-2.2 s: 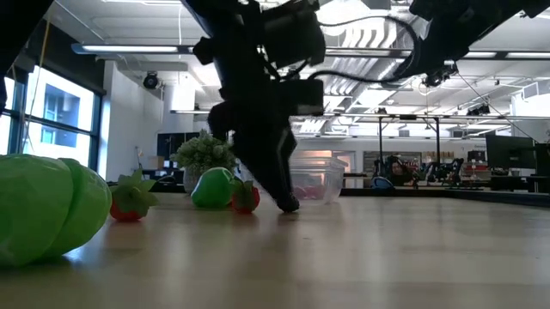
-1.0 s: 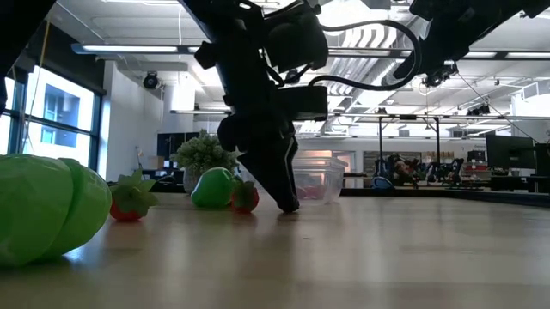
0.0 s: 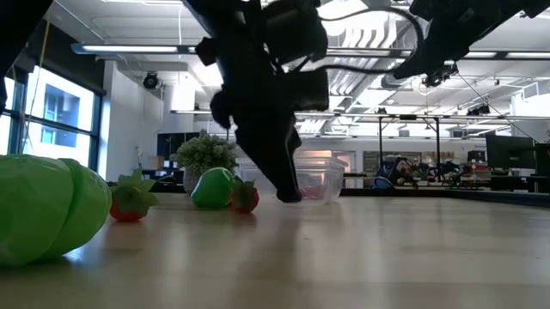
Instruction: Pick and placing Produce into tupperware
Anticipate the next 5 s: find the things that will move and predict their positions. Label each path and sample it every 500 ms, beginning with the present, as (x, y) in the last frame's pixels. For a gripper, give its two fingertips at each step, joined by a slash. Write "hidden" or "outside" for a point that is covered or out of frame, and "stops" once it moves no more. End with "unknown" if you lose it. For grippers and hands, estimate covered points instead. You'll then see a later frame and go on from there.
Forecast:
dark purple grape: (289, 195) (319, 80) (300, 78) (287, 118) (276, 155) (277, 174) (278, 178) (278, 178) (279, 178) (278, 183) (276, 191)
robot's left gripper: (299, 187)/(297, 185) (323, 80)/(319, 76) (298, 42)/(296, 41) (291, 109)/(290, 107) (275, 154)/(273, 155) (279, 170)/(277, 171) (282, 172)/(279, 174) (282, 172)/(280, 174) (283, 172)/(280, 173) (283, 172)/(281, 173) (283, 168)/(279, 168)

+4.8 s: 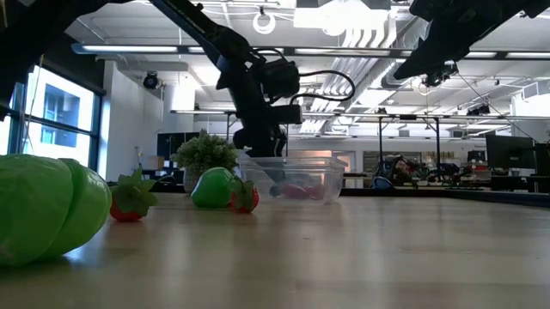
robot's left gripper: (284, 172)/(280, 174) (281, 137)/(275, 133) (252, 60)/(243, 52) (221, 21)/(204, 10) outside outside outside (176, 28)/outside (177, 2)/outside (143, 0)/outside (144, 78)/(21, 41)

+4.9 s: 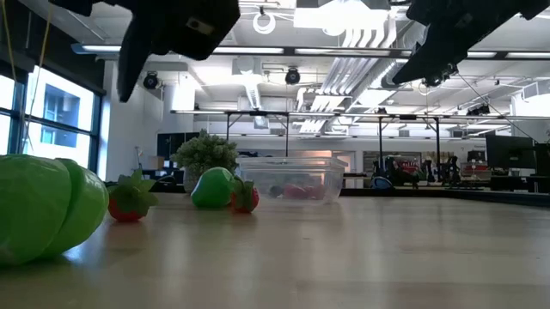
light green toy brussels sprout: (41, 209) (41, 209) (41, 209) (41, 209) (41, 209) (41, 209) (54, 207) (46, 208) (86, 179) (173, 106) (259, 33)
robot's left gripper: (137, 67)/(14, 29) (113, 109)/outside (127, 118)/outside (159, 126)/outside (139, 184)/outside (131, 218)/outside (125, 218)/outside (126, 218)/outside (147, 192)/(46, 186) (234, 24)/(205, 8) outside

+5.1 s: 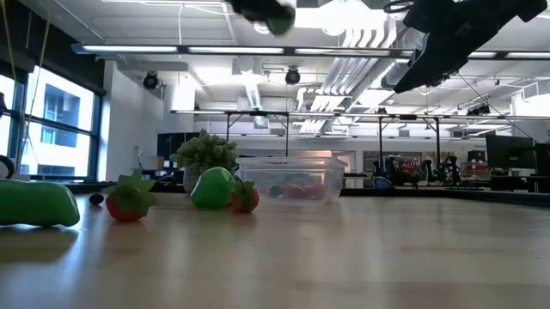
light green toy brussels sprout: (277, 18) (278, 81) (280, 145) (280, 172) (281, 183) (282, 187) stops
robot's left gripper: (291, 7)/(290, 1) (302, 110)/(295, 109) (290, 165)/(281, 165) (288, 173)/(279, 173) (290, 173)/(279, 173) (281, 154)/(269, 150) (273, 98)/(257, 85) (249, 28)/(216, 11) (221, 100)/(178, 96) (245, 141)/(198, 147) (229, 169)/(181, 170)

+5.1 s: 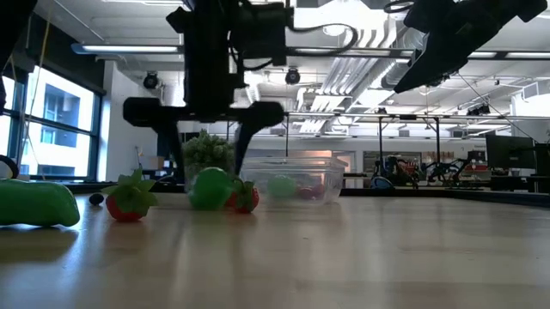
green toy pear: (211, 189) (208, 189) (210, 189) (211, 189) (214, 189) (213, 189) (212, 189) (213, 189) (214, 188) (239, 143) (269, 87)
robot's left gripper: (233, 170)/(185, 172) (234, 184)/(176, 185) (236, 184)/(181, 186) (248, 183)/(192, 186) (245, 192)/(191, 193) (241, 194)/(195, 194) (235, 195)/(193, 194) (231, 195)/(195, 195) (231, 195)/(198, 195) (242, 188)/(211, 190) (268, 140)/(237, 142)

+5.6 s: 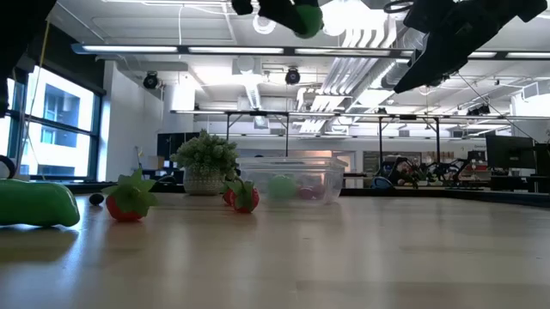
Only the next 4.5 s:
green toy pear: (305, 19) (298, 79) (295, 133) (308, 159) (304, 160) (305, 165) (308, 186) stops
robot's left gripper: (319, 21)/(303, 26) (297, 63)/(291, 60) (301, 138)/(293, 137) (317, 158)/(307, 160) (316, 160)/(306, 162) (316, 160)/(305, 162) (312, 156)/(299, 157) (284, 105)/(272, 98) (275, 54)/(262, 41) outside

